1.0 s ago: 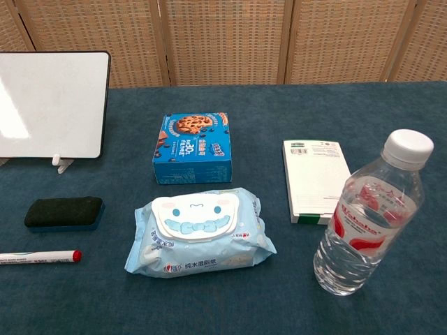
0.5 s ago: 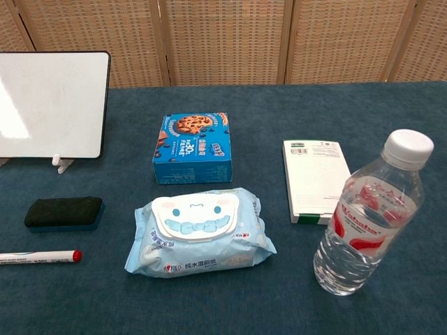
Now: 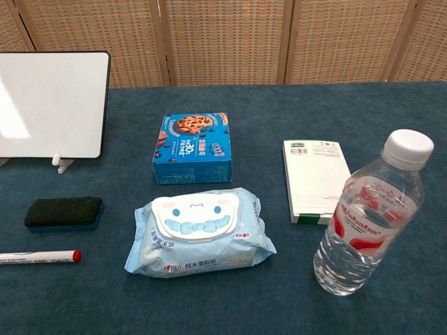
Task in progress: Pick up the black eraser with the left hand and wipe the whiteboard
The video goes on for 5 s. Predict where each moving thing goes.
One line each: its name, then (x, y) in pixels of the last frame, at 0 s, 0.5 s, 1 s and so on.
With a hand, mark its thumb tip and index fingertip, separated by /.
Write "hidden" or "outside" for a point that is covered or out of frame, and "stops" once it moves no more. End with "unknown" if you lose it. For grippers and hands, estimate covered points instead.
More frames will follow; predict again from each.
black eraser with blue base: (64, 214) (64, 214) (64, 214) (64, 214) (64, 214) (65, 214) (68, 211) (68, 190) (40, 121) (15, 86) (22, 93)
left robot hand: outside outside (17, 209)/(42, 169) (38, 223)/(63, 186) (47, 227)/(71, 191) (56, 229)/(78, 196) (59, 224)/(78, 196) (59, 203)/(77, 174) (32, 135)/(47, 105) (7, 100)/(20, 70) (18, 106)/(31, 80)

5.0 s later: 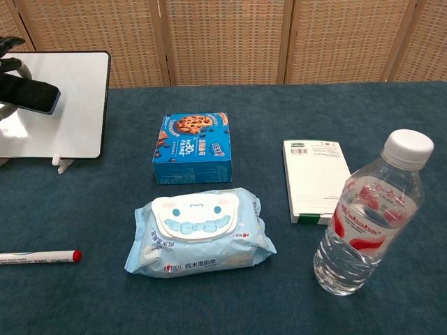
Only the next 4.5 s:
black eraser with blue base: (22, 93) (33, 97) (37, 98) (40, 102) (37, 108) (34, 113) stops
left robot hand: (17, 106)/(30, 80) (29, 110)/(41, 84) (32, 111)/(43, 86) (35, 114)/(47, 89) (30, 121)/(44, 95) (27, 127)/(39, 99) (28, 129)/(44, 80) (24, 128)/(40, 60) (11, 128)/(15, 38) outside

